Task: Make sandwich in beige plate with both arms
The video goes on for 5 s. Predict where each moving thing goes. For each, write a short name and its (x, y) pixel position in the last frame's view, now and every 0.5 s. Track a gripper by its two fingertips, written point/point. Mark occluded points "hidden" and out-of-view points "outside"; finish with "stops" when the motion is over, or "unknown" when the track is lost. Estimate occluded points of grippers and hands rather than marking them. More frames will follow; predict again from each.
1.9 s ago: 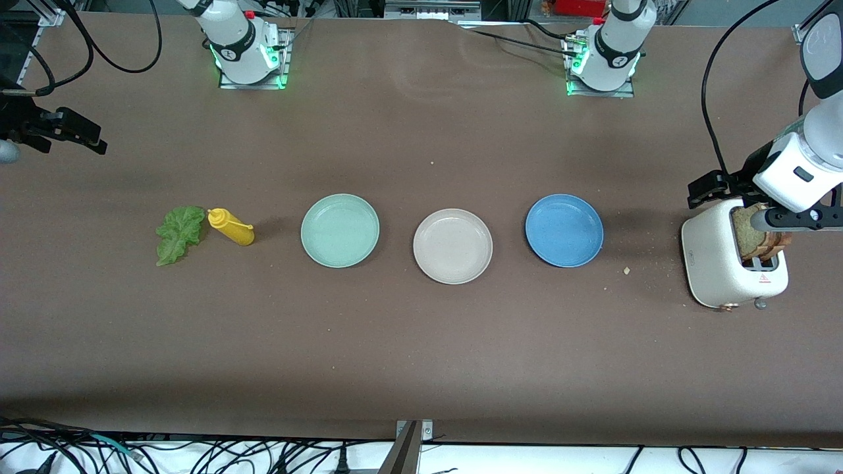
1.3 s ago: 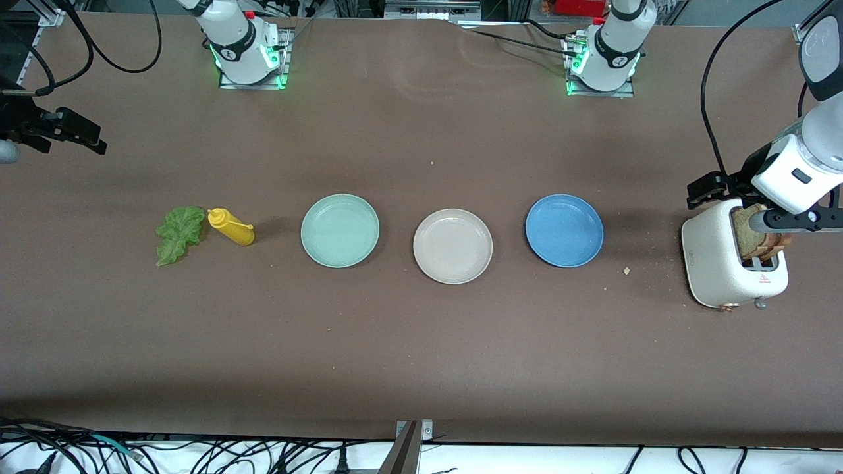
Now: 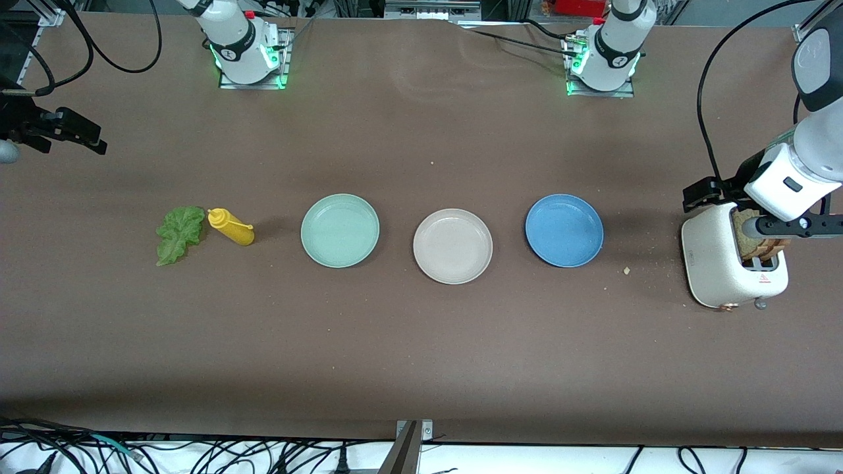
robot's left gripper: (686, 206)/(736, 206) (686, 206)/(736, 206) (686, 206)/(736, 206) (686, 206)/(736, 206) (686, 206)/(736, 206) (686, 206)/(736, 206) (686, 206)/(736, 206) (689, 207)/(739, 206) (715, 209)/(764, 205) (754, 217)/(800, 214) (750, 221)/(794, 219)

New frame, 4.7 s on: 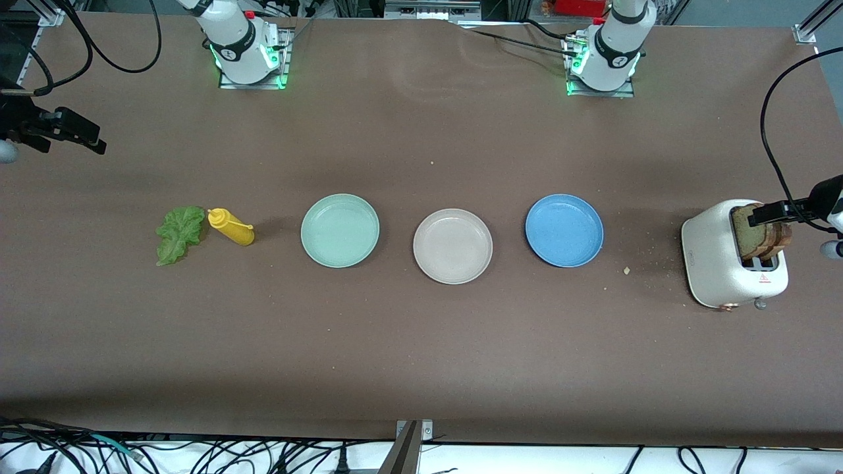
robot's left gripper: (750, 221)/(795, 218) (749, 223)/(792, 221) (742, 225)/(784, 223) (737, 223)/(778, 221) (734, 226)/(775, 224) (734, 227)/(774, 225) (731, 229)/(772, 227) (726, 232)/(767, 231) (729, 233)/(769, 231) (734, 233)/(764, 231) (745, 231)/(750, 231)

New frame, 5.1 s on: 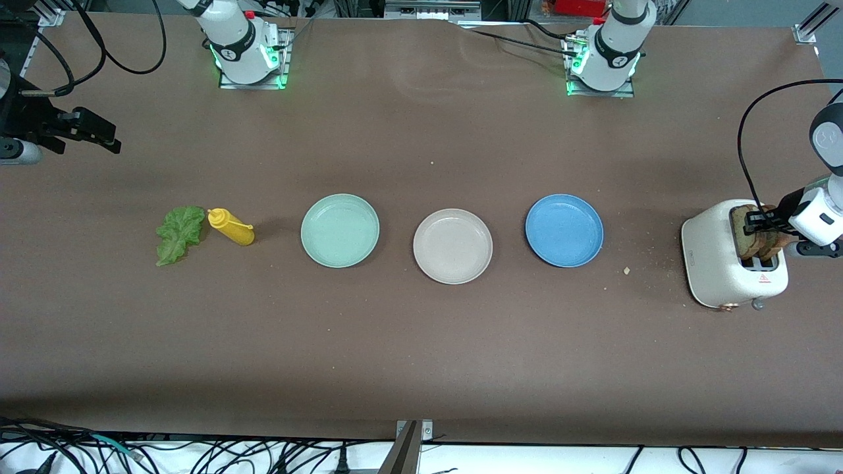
light brown bread slice: (747, 233) (714, 228) (681, 223) (621, 220) (531, 220) (484, 226) (460, 236) (451, 239) (450, 240) (457, 245) (457, 245)
robot's left gripper: (745, 231)/(750, 231) (767, 219)/(771, 219) (736, 214)/(740, 215) (619, 218)/(622, 220) (538, 218)/(539, 219) (485, 240)/(486, 240) (466, 240)/(467, 240) (457, 238)/(459, 238) (458, 240)/(466, 241) (481, 248)/(504, 252) (528, 260)/(559, 262)
robot's right gripper: (65, 149)/(116, 149) (65, 149)/(116, 149) (65, 149)/(116, 149) (65, 149)/(116, 149) (64, 149)/(115, 149) (64, 149)/(115, 149) (64, 149)/(115, 149) (68, 152)/(118, 152) (71, 153)/(121, 153) (74, 167)/(123, 168) (87, 190)/(134, 186)

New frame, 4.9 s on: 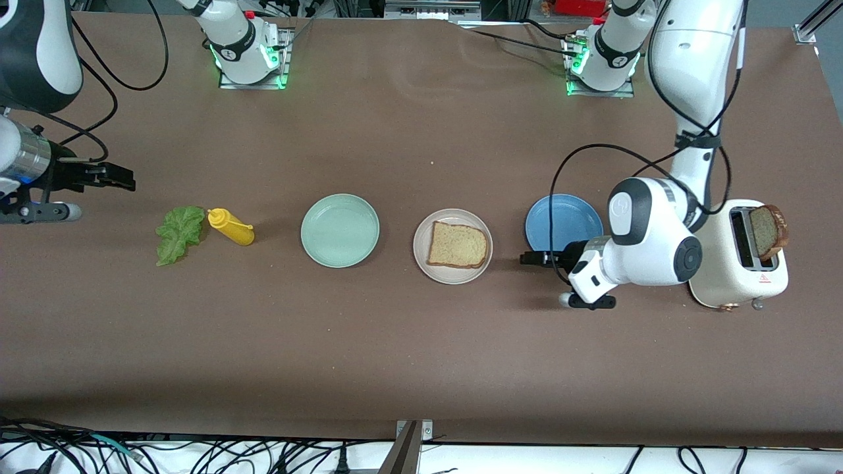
yellow mustard bottle: (232, 226) (232, 226) (232, 226) (232, 226) (232, 226) (232, 226) (232, 227) (234, 228) (241, 232) (261, 230) (309, 214)
robot's left gripper: (522, 259)/(552, 261) (580, 268)/(616, 264) (637, 264)/(678, 259) (664, 264)/(705, 260) (678, 256)/(722, 252) (696, 240)/(741, 235) stops
robot's right gripper: (84, 188)/(131, 186) (117, 208)/(152, 185) (141, 227)/(157, 194) (166, 234)/(171, 197) (197, 241)/(196, 205) (215, 248)/(215, 212) (237, 248)/(236, 216) (252, 230)/(251, 219) (258, 227)/(258, 225) (282, 231)/(282, 229) (333, 220)/(333, 218)

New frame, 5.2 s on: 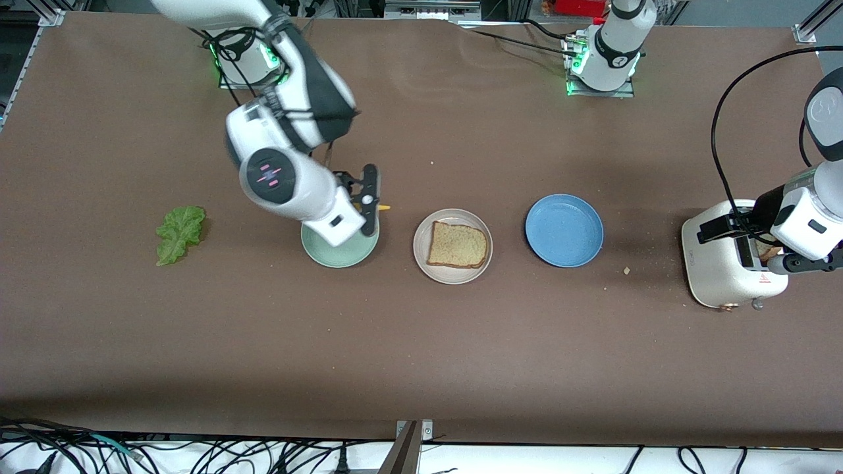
yellow mustard bottle: (332, 207) (357, 199) (370, 200) (363, 204) (350, 211) (332, 228) (300, 237) (261, 237) (252, 234) (257, 229) (261, 228)
robot's left gripper: (700, 238)/(745, 233) (700, 238)/(745, 233) (700, 238)/(745, 233) (700, 238)/(745, 233) (700, 238)/(744, 233) (699, 238)/(744, 233) (727, 231)/(777, 224) (769, 218)/(818, 213) (772, 209)/(818, 206) (763, 217)/(807, 214) (755, 224)/(798, 221)
robot's right gripper: (350, 212)/(350, 210) (367, 207)/(367, 206) (372, 212)/(372, 211) (366, 216)/(366, 214) (358, 218)/(358, 216) (349, 229)/(349, 227) (314, 239)/(314, 237) (279, 235)/(278, 233) (277, 230)/(277, 228) (277, 221)/(276, 220) (279, 227)/(274, 211)

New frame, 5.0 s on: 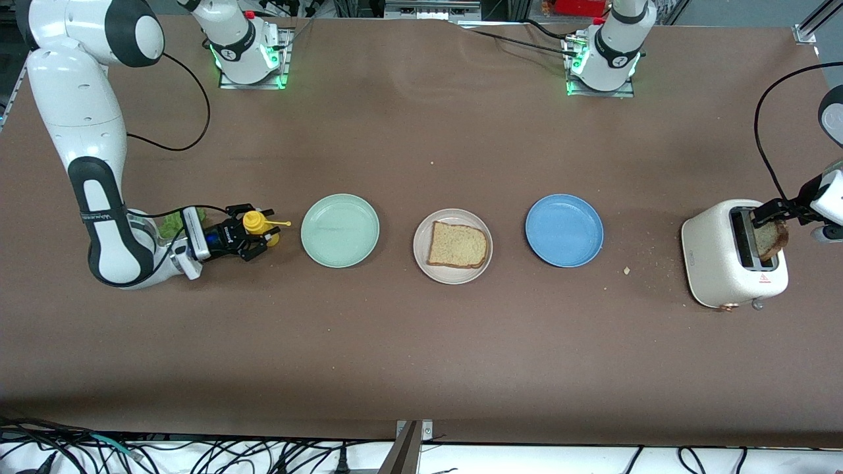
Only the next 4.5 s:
dark-crusted bread slice: (768, 233) (770, 234) (773, 234) (773, 234) (773, 234) (776, 233) (784, 234) (796, 237) (778, 235) (759, 234)
green lettuce leaf: (179, 233) (179, 233) (179, 233) (179, 233) (179, 233) (179, 233) (179, 233) (179, 233) (165, 233) (149, 232)
robot's left gripper: (755, 224)/(798, 221) (762, 222)/(781, 222) (770, 221)/(775, 221) (771, 221)/(774, 221) (770, 221)/(774, 221) (776, 219)/(780, 219) (788, 218)/(792, 218) (804, 219)/(808, 220) (778, 219)/(782, 219) (763, 217)/(767, 218)
robot's right gripper: (279, 227)/(273, 211) (258, 241)/(246, 210) (212, 246)/(201, 210) (154, 237)/(155, 199) (109, 237)/(130, 206) (108, 242)/(143, 225) (138, 234)/(175, 228) (164, 232)/(192, 227) (175, 231)/(181, 230) (157, 235)/(161, 234)

